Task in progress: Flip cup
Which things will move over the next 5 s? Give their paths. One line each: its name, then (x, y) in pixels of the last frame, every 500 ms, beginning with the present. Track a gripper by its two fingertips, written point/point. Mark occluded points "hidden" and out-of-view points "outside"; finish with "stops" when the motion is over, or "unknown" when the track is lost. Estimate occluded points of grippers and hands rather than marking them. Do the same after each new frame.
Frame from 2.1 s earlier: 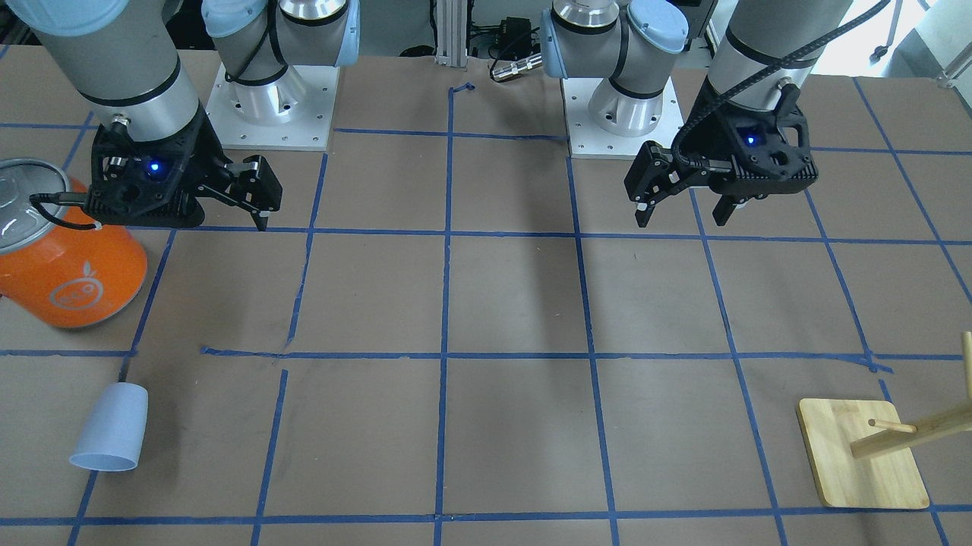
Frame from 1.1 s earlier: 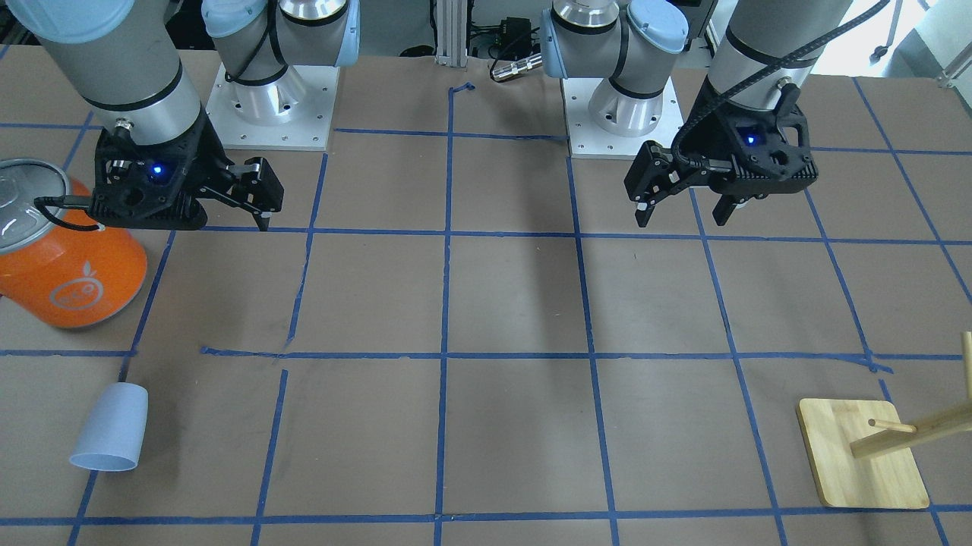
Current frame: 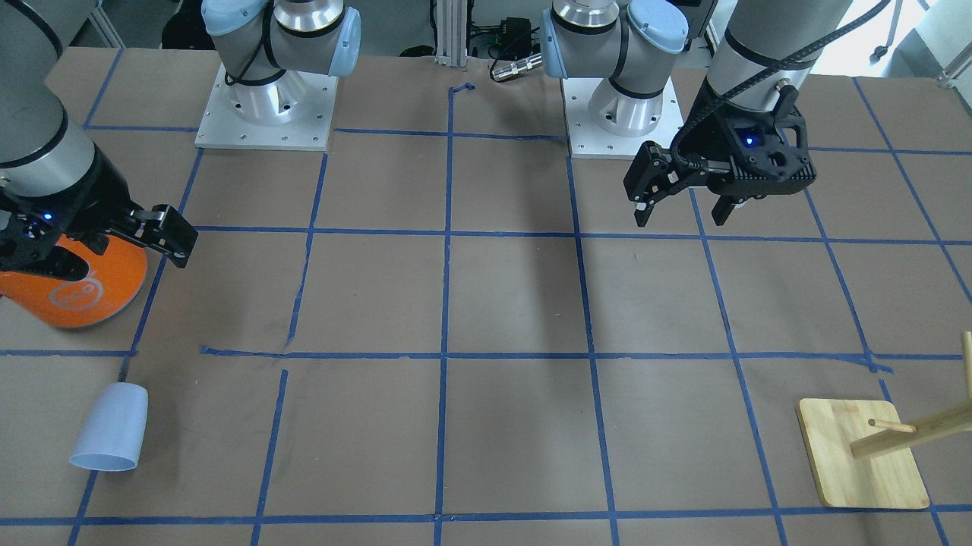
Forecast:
light blue cup: (112, 428) (112, 428) (112, 428) (112, 428) (111, 433) (109, 438) (108, 443) (203, 436) (304, 429) (398, 419) (451, 396)
robot's right gripper: (183, 262)/(108, 250) (148, 351)/(75, 336) (122, 411)/(54, 394) (139, 430)/(75, 416) (154, 433)/(93, 420) (146, 452)/(88, 439) (140, 465)/(85, 454) (244, 457)/(182, 457) (363, 430)/(308, 451) (429, 406)/(397, 446) (491, 370)/(488, 413)

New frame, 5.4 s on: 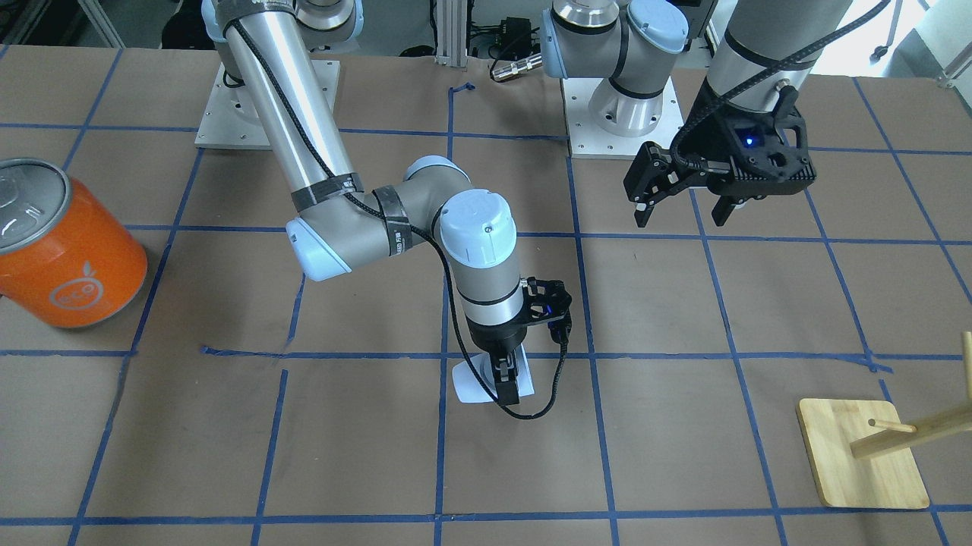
light blue cup: (492, 379) (504, 374) (518, 368) (533, 362) stops
robot's left gripper: (714, 222)/(642, 223) (714, 222)/(642, 223) (714, 221)/(642, 223) (714, 221)/(642, 223) (714, 221)/(642, 223) (714, 221)/(642, 223) (709, 227)/(639, 229) (648, 268)/(587, 263) (597, 326)/(546, 313) (581, 352)/(538, 341) (551, 354)/(523, 347)
robot's right gripper: (506, 356)/(510, 398) (517, 350)/(523, 390) (531, 339)/(539, 384) (540, 337)/(541, 387) (489, 373)/(468, 429) (341, 392)/(269, 434) (222, 289)/(134, 294) (218, 260)/(134, 256) (222, 257)/(140, 253) (244, 239)/(161, 237) (261, 235)/(179, 235)

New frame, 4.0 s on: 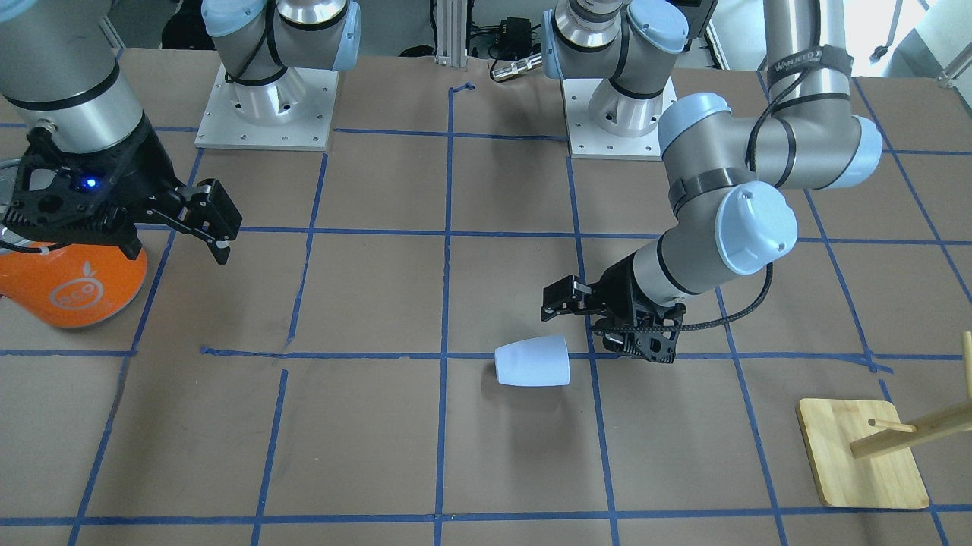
light blue cup: (533, 362) (530, 363) (526, 364) (537, 368) (622, 406) (674, 428) (683, 429) (691, 430) stops
robot's left gripper: (597, 326)/(546, 313) (581, 352)/(538, 341) (551, 354)/(523, 347) (540, 361)/(537, 361) (606, 403)/(603, 404) (689, 420)/(686, 420) (692, 423)/(689, 423) (699, 420)/(684, 421) (723, 381)/(657, 383) (722, 267)/(646, 271) (689, 219)/(615, 220)
robot's right gripper: (222, 257)/(140, 253) (244, 239)/(161, 237) (261, 235)/(179, 235) (263, 236)/(182, 237) (263, 236)/(182, 236) (264, 236)/(183, 236) (266, 236)/(185, 236) (267, 237)/(187, 237) (267, 237)/(187, 237) (258, 237)/(177, 236) (257, 215)/(175, 213)

